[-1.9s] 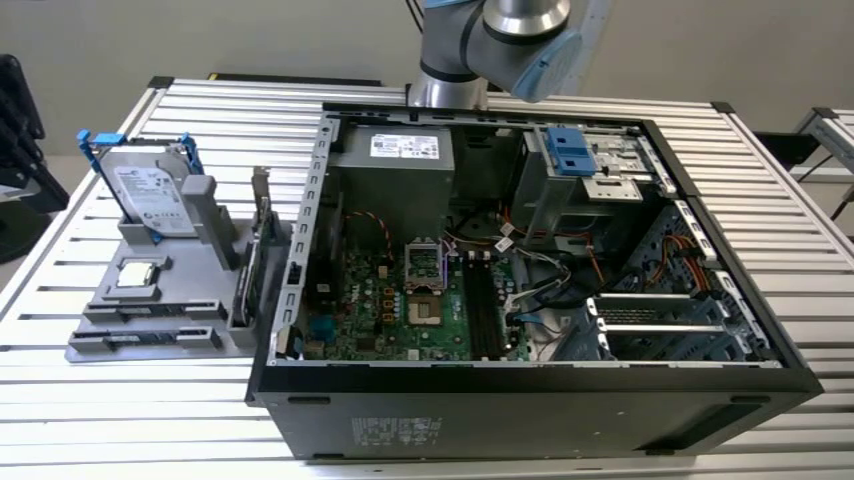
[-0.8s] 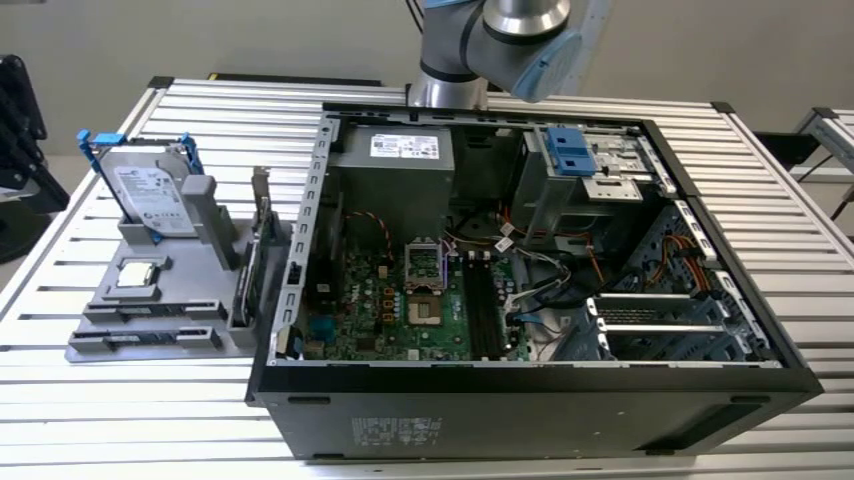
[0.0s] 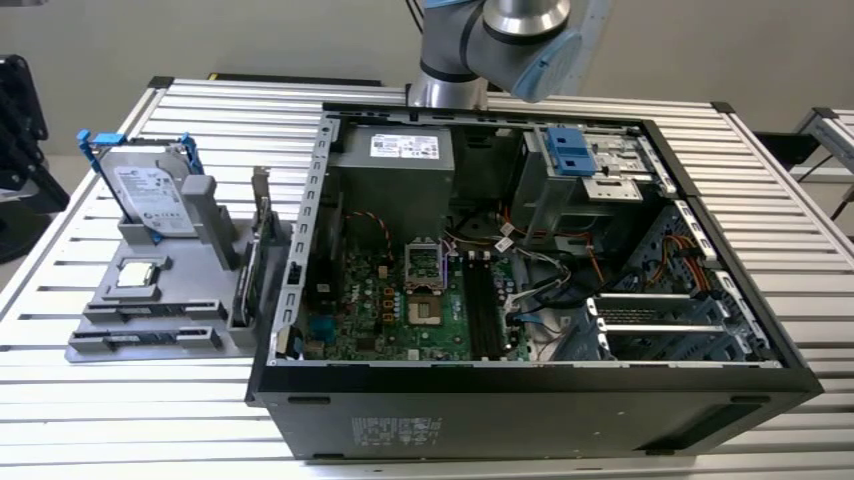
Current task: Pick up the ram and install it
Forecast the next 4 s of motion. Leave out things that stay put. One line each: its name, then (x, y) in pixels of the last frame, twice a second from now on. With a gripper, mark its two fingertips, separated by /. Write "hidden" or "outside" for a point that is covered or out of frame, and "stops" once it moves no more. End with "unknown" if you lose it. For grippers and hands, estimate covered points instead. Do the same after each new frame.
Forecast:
gripper: (52, 208)/(52, 208) (52, 209)/(52, 209) (51, 209)/(51, 209) (51, 209)/(51, 209) (51, 210)/(51, 210) (50, 210)/(50, 210) (50, 210)/(50, 210) (50, 210)/(50, 210) (2, 242)/(70, 161)

